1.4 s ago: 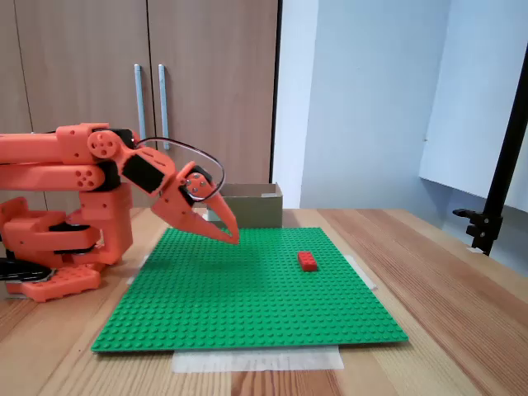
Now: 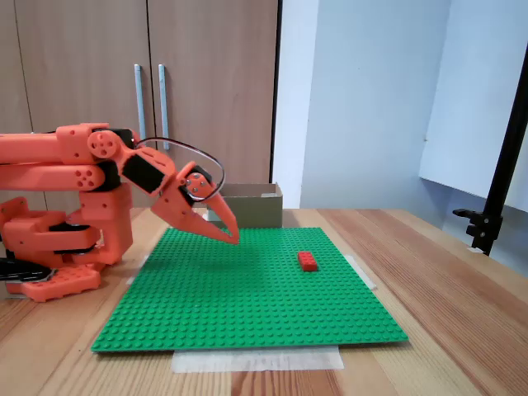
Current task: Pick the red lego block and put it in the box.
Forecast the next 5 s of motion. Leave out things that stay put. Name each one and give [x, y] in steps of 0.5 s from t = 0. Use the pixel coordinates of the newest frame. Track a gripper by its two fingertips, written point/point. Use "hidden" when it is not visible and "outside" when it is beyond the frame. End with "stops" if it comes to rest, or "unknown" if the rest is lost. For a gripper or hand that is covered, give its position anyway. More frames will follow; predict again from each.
gripper: [226, 267]/[226, 267] [226, 267]/[226, 267] [226, 267]/[226, 267] [226, 267]/[226, 267] [226, 267]/[226, 267] [227, 266]/[227, 266] [231, 256]/[231, 255] [243, 237]/[243, 237] [257, 226]/[257, 226] [276, 223]/[277, 222] [296, 227]/[296, 227]

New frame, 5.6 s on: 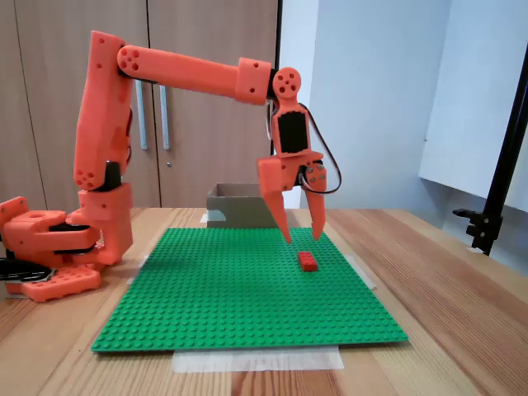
red lego block: [307, 261] [307, 261] [307, 261] [307, 261] [307, 261] [308, 261] [307, 261] [304, 260] [300, 214] [277, 193] [254, 172]
gripper: [295, 244]/[317, 241] [293, 255]/[325, 251] [296, 258]/[327, 254] [297, 262]/[328, 258] [300, 265]/[325, 261] [305, 267]/[320, 264] [305, 267]/[316, 265] [303, 264]/[312, 262] [299, 222]/[307, 220] [269, 183]/[276, 181] [249, 170]/[256, 167]

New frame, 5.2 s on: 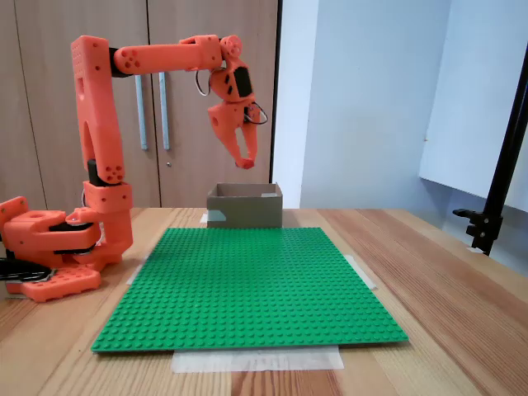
red lego block: [245, 163] [243, 169] [240, 178] hidden hidden hidden hidden hidden hidden hidden hidden
gripper: [245, 168]/[250, 165] [241, 166]/[245, 163] [239, 186]/[244, 183] [237, 188]/[243, 185] [242, 183]/[251, 176] [244, 168]/[247, 166] [255, 165]/[255, 164] [272, 167]/[272, 167] [259, 203]/[259, 203] [239, 239]/[239, 239] [229, 257]/[230, 257]

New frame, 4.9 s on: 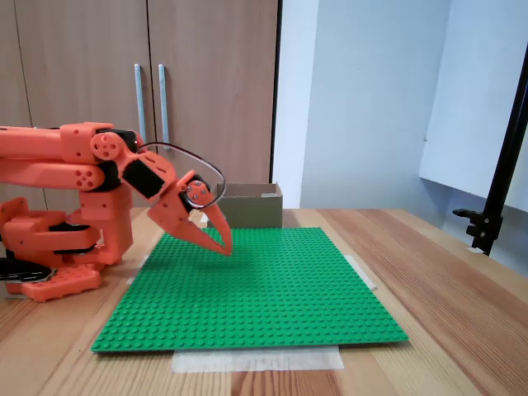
gripper: [230, 256]/[230, 255] [227, 263]/[227, 263] [222, 271]/[222, 271] stops

